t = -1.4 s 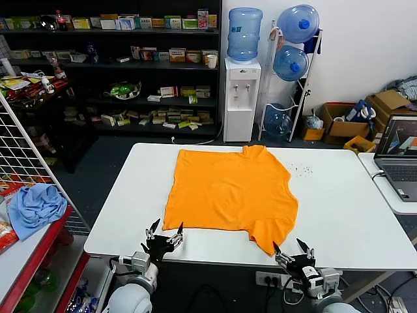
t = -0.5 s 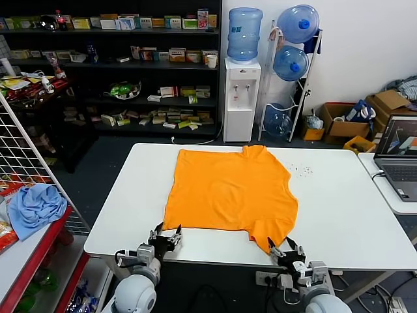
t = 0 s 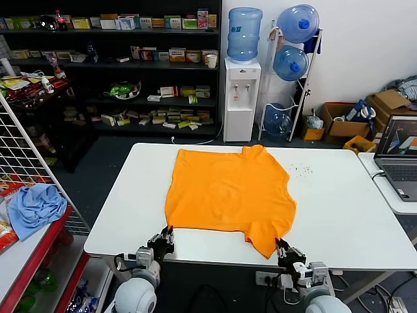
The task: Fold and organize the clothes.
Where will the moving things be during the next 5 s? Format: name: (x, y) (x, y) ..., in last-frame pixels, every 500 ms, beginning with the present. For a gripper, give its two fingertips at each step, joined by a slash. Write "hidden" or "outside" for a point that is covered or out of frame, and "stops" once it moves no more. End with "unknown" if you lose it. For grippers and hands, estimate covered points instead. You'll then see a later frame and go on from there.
orange T-shirt: (232, 194) (232, 194) (232, 193) (233, 192) (233, 190) (233, 190) (233, 190) (234, 191) (236, 196) (238, 205) (239, 213)
robot's left gripper: (167, 226)/(173, 226) (166, 225)/(168, 226) (164, 230)/(166, 230) (169, 217)/(170, 217) (174, 204)/(176, 204) (165, 197)/(179, 201) (158, 207)/(181, 211) (166, 208)/(183, 211) (172, 216)/(175, 217) (169, 227)/(170, 227) (166, 234)/(170, 235)
robot's right gripper: (281, 239)/(277, 239) (289, 240)/(287, 240) (296, 236)/(293, 237) (300, 210)/(298, 210) (297, 197)/(295, 197) (303, 200)/(288, 203) (314, 219)/(290, 223) (306, 223)/(291, 226) (303, 227)/(301, 228) (311, 235)/(309, 235) (311, 246)/(308, 247)

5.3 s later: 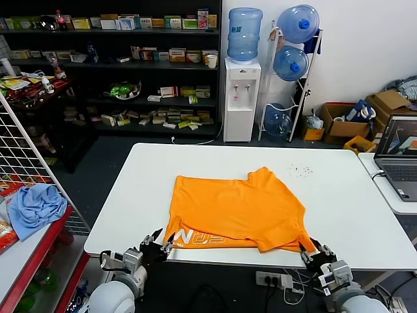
orange T-shirt: (239, 215) (239, 215) (239, 215) (239, 215) (235, 213) (234, 214) (234, 216) (235, 221) (237, 226) (237, 226) (233, 225)
robot's left gripper: (162, 230)/(174, 234) (164, 206)/(187, 212) (174, 181)/(195, 184) (173, 175)/(193, 177) (171, 179)/(183, 181) (175, 181)/(176, 182) (173, 180)/(174, 181) (171, 203)/(172, 203) (169, 211)/(180, 214) (166, 219)/(181, 221) (176, 223)/(179, 223)
robot's right gripper: (313, 239)/(300, 242) (314, 205)/(290, 208) (303, 180)/(282, 182) (292, 176)/(273, 177) (275, 177)/(267, 178) (272, 177)/(270, 177) (285, 175)/(283, 175) (294, 208)/(292, 208) (295, 227)/(285, 229) (300, 229)/(276, 235) (301, 224)/(276, 229)

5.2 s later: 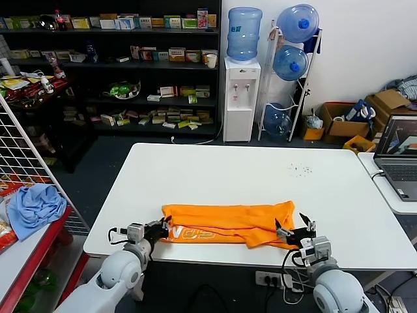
orange T-shirt: (230, 224) (197, 217) (175, 211) (190, 213) (195, 214) (196, 215) (196, 215) (192, 214) (171, 211) (151, 208) (129, 204)
robot's left gripper: (172, 218)/(173, 218) (124, 200)/(126, 200) (126, 192)/(128, 192) (179, 199)/(181, 200) (212, 200)/(216, 200) (201, 194)/(219, 193) (160, 200)/(181, 202) (158, 208)/(176, 211) (167, 213)/(176, 214) (157, 207)/(158, 207) (100, 194)/(101, 195)
robot's right gripper: (302, 215)/(277, 220) (300, 204)/(274, 207) (297, 202)/(272, 205) (299, 203)/(274, 206) (297, 204)/(272, 207) (293, 204)/(269, 207) (290, 207)/(266, 211) (290, 208)/(266, 212) (289, 207)/(265, 210) (287, 205)/(262, 209) (282, 203)/(257, 208)

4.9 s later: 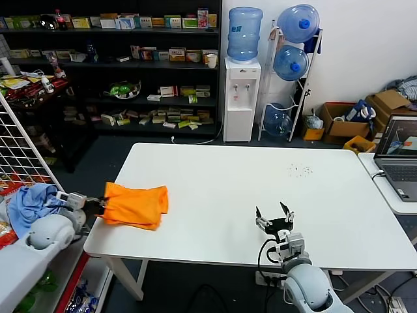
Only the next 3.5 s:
orange T-shirt: (134, 206) (107, 196) (93, 190) (126, 197) (158, 201) (191, 203) (204, 203) (205, 203)
robot's left gripper: (114, 199)/(116, 199) (50, 170)/(52, 171) (83, 169)/(85, 170) (137, 188)/(139, 188) (184, 191)/(186, 191) (221, 193)/(224, 193) (209, 193)/(226, 192) (165, 203)/(189, 208)
robot's right gripper: (283, 204)/(258, 208) (278, 202)/(254, 206) (278, 205)/(254, 209) (284, 206)/(260, 210) (294, 207)/(269, 211) (303, 204)/(278, 207) (305, 201)/(280, 204) (308, 200)/(282, 202)

